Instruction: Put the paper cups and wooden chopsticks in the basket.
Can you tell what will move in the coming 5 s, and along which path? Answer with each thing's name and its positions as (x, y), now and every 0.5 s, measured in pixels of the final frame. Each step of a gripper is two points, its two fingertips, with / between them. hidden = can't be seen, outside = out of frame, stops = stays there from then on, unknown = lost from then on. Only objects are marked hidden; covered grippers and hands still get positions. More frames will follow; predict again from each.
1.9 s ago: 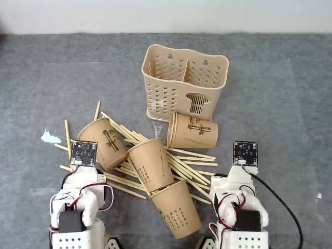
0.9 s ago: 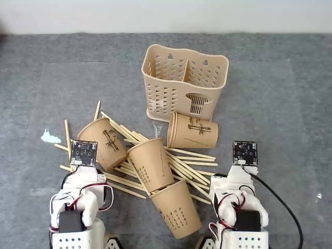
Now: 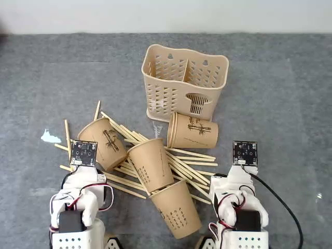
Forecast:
brown paper cup: (176, 210) (176, 210) (176, 210) (176, 210) (176, 210) (176, 210) (176, 210) (176, 210) (179, 210) (190, 206) (196, 206)
brown paper cup: (151, 165) (151, 165) (151, 165) (151, 165) (151, 165) (151, 165) (151, 165) (151, 165) (151, 165) (153, 167) (147, 174)
right gripper: (228, 179)/(233, 179) (228, 182)/(232, 182) (218, 180)/(222, 179) (208, 177)/(212, 176) (198, 175)/(202, 172) (185, 176)/(193, 172) (167, 194)/(188, 180) (162, 209)/(189, 189) (162, 214)/(191, 193) (173, 201)/(200, 186) (181, 186)/(205, 176)

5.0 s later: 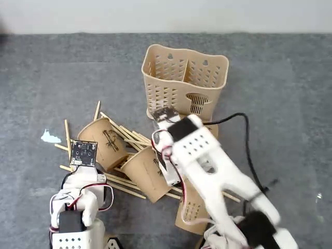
brown paper cup: (196, 206) (191, 205) (195, 206) (195, 202) (195, 198) (194, 193) (186, 167) (197, 110) (208, 67) (210, 60) (208, 69)
right gripper: (181, 186)/(205, 176) (179, 186)/(208, 175) (178, 201)/(210, 190) (178, 201)/(209, 190) (178, 197)/(207, 186) (179, 193)/(206, 183) (174, 174)/(201, 161) (177, 109)/(210, 106) (186, 79)/(218, 72) (191, 78)/(222, 68) (187, 97)/(215, 85)

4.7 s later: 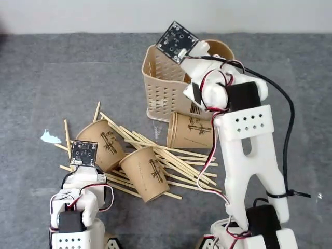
brown paper cup: (210, 65) (206, 71) (203, 77) stops
nested pair of paper cups: (192, 131) hidden hidden hidden hidden (186, 131) (191, 135) (192, 136) (192, 136) (192, 136) (190, 139)
right gripper: (192, 81)/(223, 72) (184, 107)/(210, 94) (176, 132)/(197, 117) (169, 140)/(191, 123) (161, 148)/(184, 129) (161, 153)/(184, 135) (190, 150)/(208, 140) (193, 147)/(214, 133) (187, 150)/(209, 130) (185, 154)/(204, 128) (184, 156)/(200, 130)

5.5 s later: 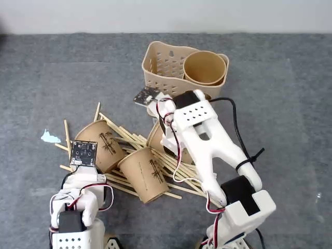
nested pair of paper cups: (173, 144) (163, 126) (166, 77) (186, 40) (199, 46) (203, 61) (204, 72) stops
brown paper cup: (143, 174) (143, 174) (145, 173) (145, 173) (145, 173) (145, 173) (145, 173) (145, 173) (144, 173) (152, 167) (152, 168)
wooden chopstick: (160, 148) (172, 124) stops
right gripper: (173, 159)/(187, 136) (164, 143)/(178, 120) (167, 102)/(191, 81) (178, 61)/(209, 54) (186, 62)/(217, 58) (184, 70)/(223, 65) (166, 118)/(198, 107) (154, 164)/(182, 147) (146, 186)/(174, 167) (144, 185)/(173, 166) (146, 182)/(174, 163)

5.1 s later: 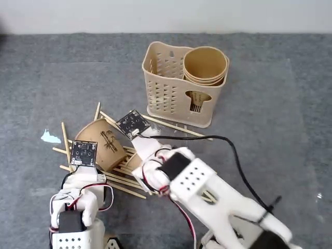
brown paper cup: (151, 169) (153, 168) (152, 167) (152, 154) (162, 119) (186, 57) (203, 41) (205, 43) (208, 46) (209, 57) (206, 66)
right gripper: (147, 182)/(175, 163) (148, 184)/(176, 165) (146, 185)/(172, 167) (148, 173)/(174, 156) (156, 137)/(184, 124) (173, 73)/(206, 67) (186, 53)/(219, 51) (188, 52)/(220, 51) (189, 56)/(235, 59) (188, 61)/(250, 64) (188, 60)/(232, 62)

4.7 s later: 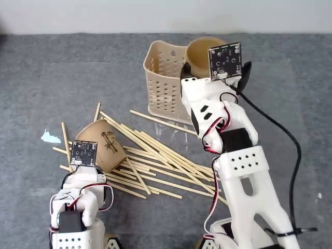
brown paper cup: (102, 145) (102, 145) (102, 145) (102, 145) (102, 145) (102, 145) (102, 145) (102, 142) (104, 136) (106, 129) (129, 99)
wooden chopstick: hidden hidden hidden hidden hidden (90, 161) (90, 161) (91, 162) (96, 163) (100, 163) (103, 164)
left gripper: (86, 175)/(90, 175) (86, 175)/(90, 175) (85, 176)/(89, 176) (84, 176)/(88, 176) (74, 180)/(78, 179) (43, 193)/(46, 191) (40, 195)/(44, 192) stops
right gripper: (186, 63)/(250, 62) (189, 58)/(220, 62) (183, 89)/(208, 91) (178, 121)/(196, 119) (171, 147)/(186, 141) (144, 153)/(167, 137) (106, 158)/(132, 137) (95, 159)/(121, 139) (97, 153)/(123, 134) (99, 147)/(124, 129) (122, 117)/(149, 101)

